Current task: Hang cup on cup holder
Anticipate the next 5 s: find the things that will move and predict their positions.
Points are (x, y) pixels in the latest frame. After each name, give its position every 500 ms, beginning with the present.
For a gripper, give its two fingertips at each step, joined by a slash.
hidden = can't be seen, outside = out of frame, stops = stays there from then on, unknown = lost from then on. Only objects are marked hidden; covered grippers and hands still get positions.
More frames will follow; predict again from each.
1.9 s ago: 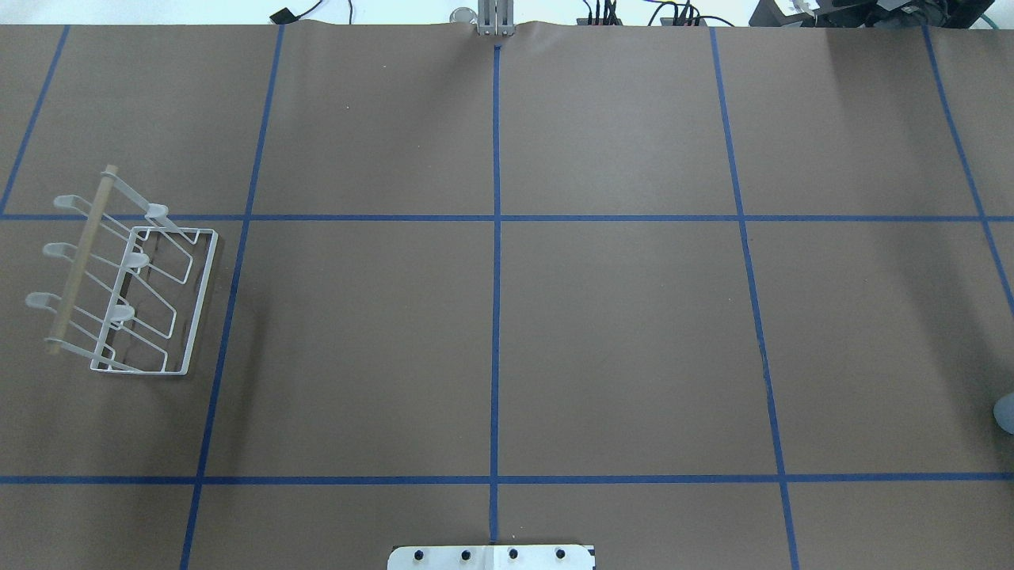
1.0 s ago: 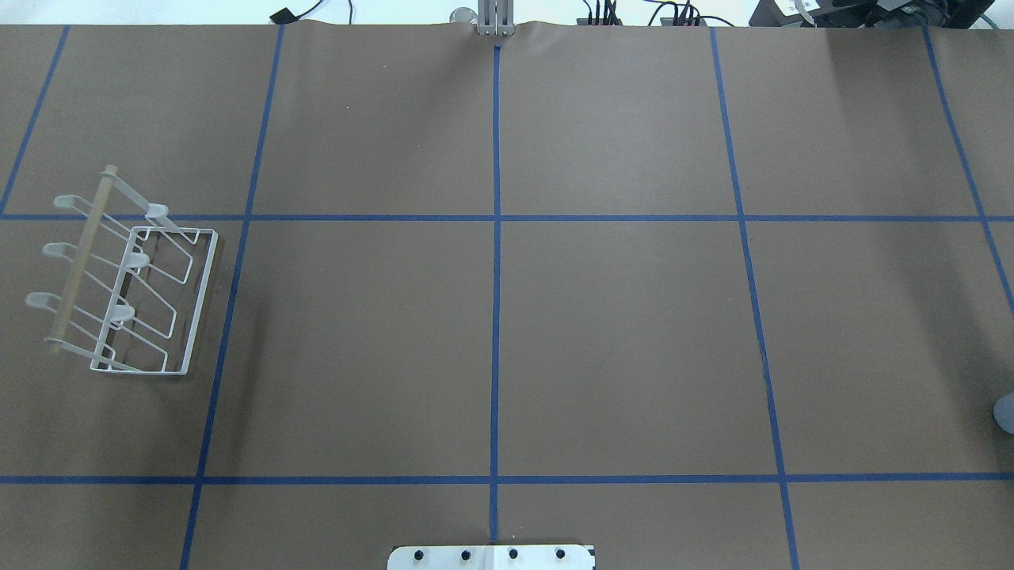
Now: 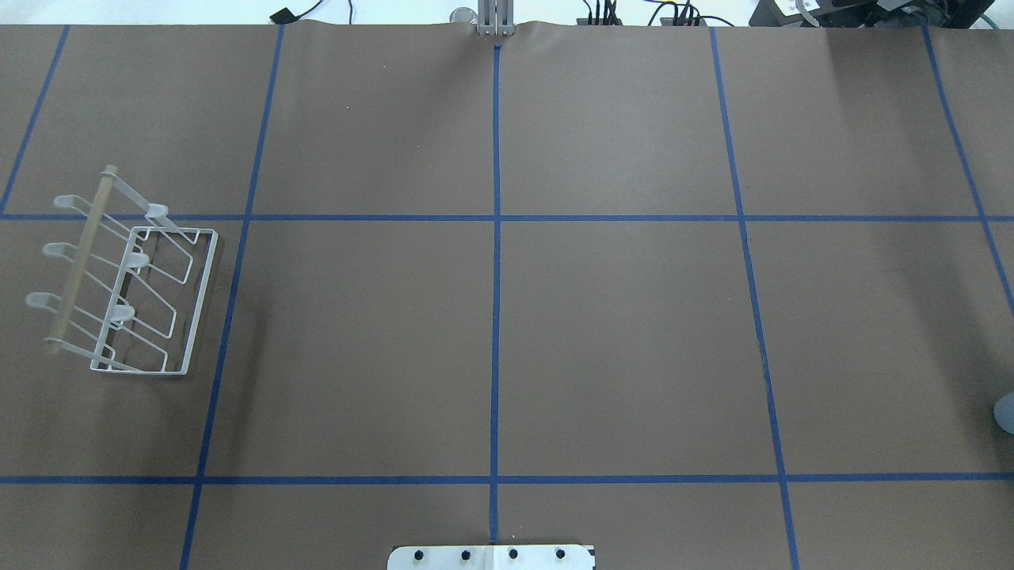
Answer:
light blue cup: (1008, 413) (1008, 413) (1008, 413) (1008, 413) (1008, 413) (1008, 413) (1007, 408) (999, 371) (991, 334) (981, 291) (944, 186)
robot's right gripper: outside outside outside outside outside outside outside outside outside outside (987, 192)/(988, 193)

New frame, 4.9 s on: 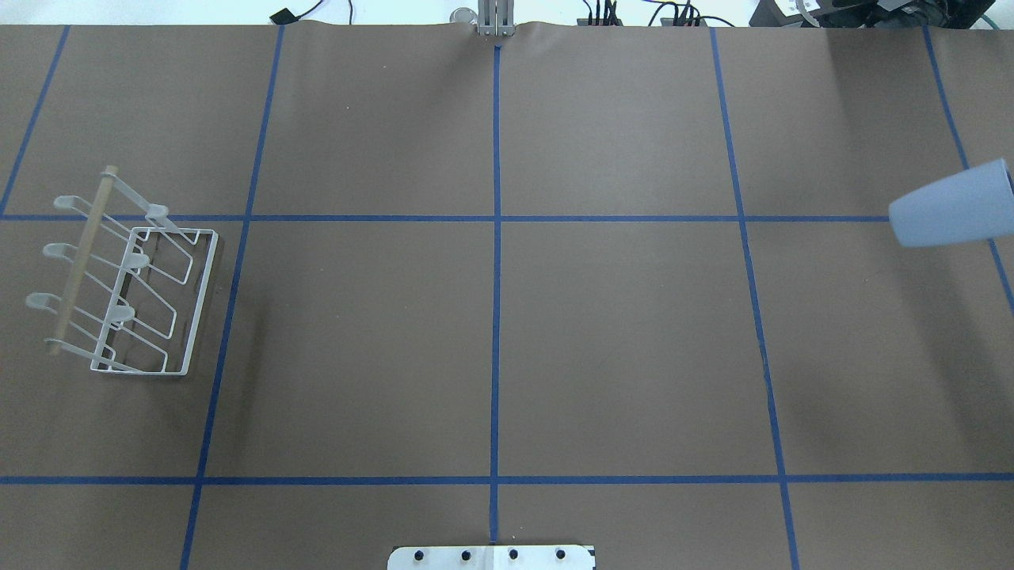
light blue cup: (954, 206) (917, 129) (888, 87) (801, 87) (754, 100) (715, 116) (679, 141) (613, 182) (568, 201) (522, 195) (507, 203)
robot's left gripper: outside outside (18, 110)/(71, 118) (93, 96)/(145, 94) (191, 119)/(239, 102) (238, 133)/(281, 102) (291, 143)/(329, 100) (359, 162)/(383, 101) (395, 162)/(403, 84) (415, 185)/(404, 102) (437, 211)/(424, 129)
robot's right gripper: (1000, 219)/(1001, 221) (956, 130)/(958, 131) (926, 92)/(929, 93) (834, 99)/(836, 101) (771, 118)/(773, 120) (745, 136)/(747, 138) (711, 169)/(712, 172) (645, 213)/(646, 216) (579, 233)/(580, 237) (553, 231)/(553, 235) (538, 238)/(538, 242)

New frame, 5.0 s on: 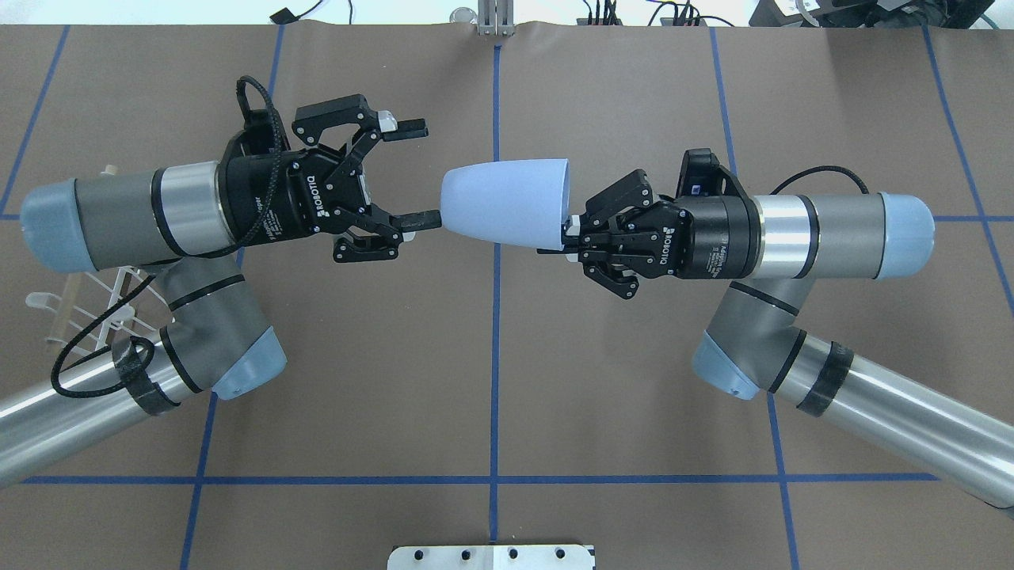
light blue cup: (507, 203) (492, 216) (482, 228) (482, 232) (482, 236) (480, 239) (472, 221) (375, 101) (264, 24) (195, 30) (165, 64)
robot's left gripper: (438, 212)/(424, 130) (448, 231)/(436, 151) (450, 246)/(439, 166) (453, 259)/(442, 181) (456, 267)/(445, 193) (455, 265)/(446, 204) (438, 224)/(426, 163) (333, 83)/(322, 16) (218, 35)/outside (142, 37)/(173, 5) (91, 91)/(146, 83)
robot's right gripper: (537, 238)/(537, 242) (523, 251)/(523, 255) (514, 263)/(514, 267) (514, 268)/(515, 271) (514, 272)/(515, 276) (520, 264)/(521, 300) (581, 220)/(578, 280) (703, 242)/(695, 265) (830, 241)/(835, 243) (926, 217)/(953, 210) (980, 202)/outside

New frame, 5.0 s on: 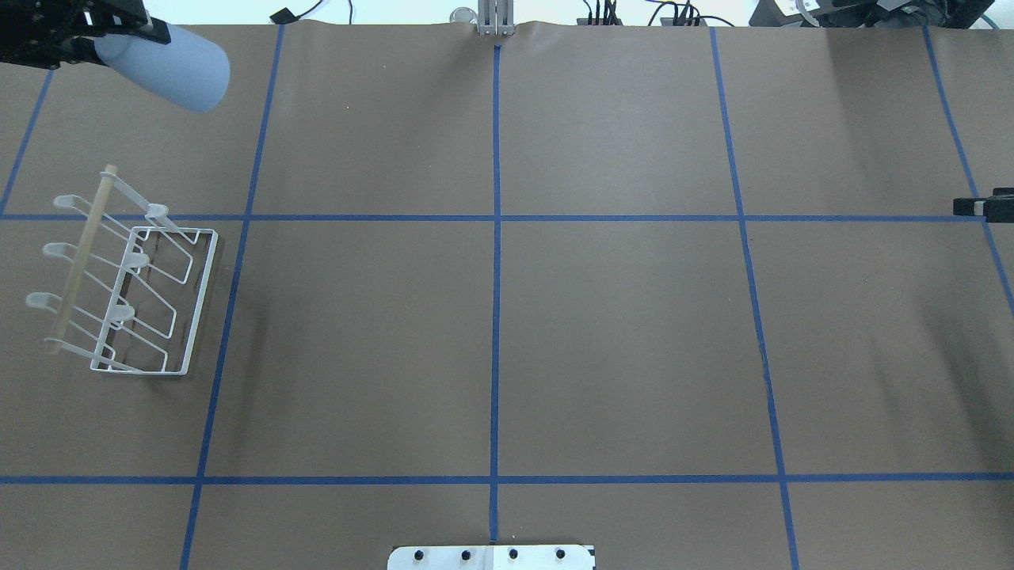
light blue cup: (165, 65) (139, 166) (149, 192) (151, 198) (149, 199) (155, 199) (163, 207) (174, 225) (182, 230) stops
robot's left gripper: (90, 93)/(145, 85) (87, 150)/(145, 150) (111, 174)/(166, 173) (111, 177)/(165, 177) (111, 178)/(165, 179) (120, 178)/(171, 179) (129, 187)/(179, 187) (128, 195)/(186, 195) (109, 190)/(176, 194) outside/(34, 173) outside
robot's right gripper: (981, 202)/outside (982, 200)/outside (992, 193)/outside (995, 195)/outside (996, 197)/outside (995, 197)/outside (989, 198)/outside (987, 199)/outside (986, 195)/outside (1012, 163)/outside outside

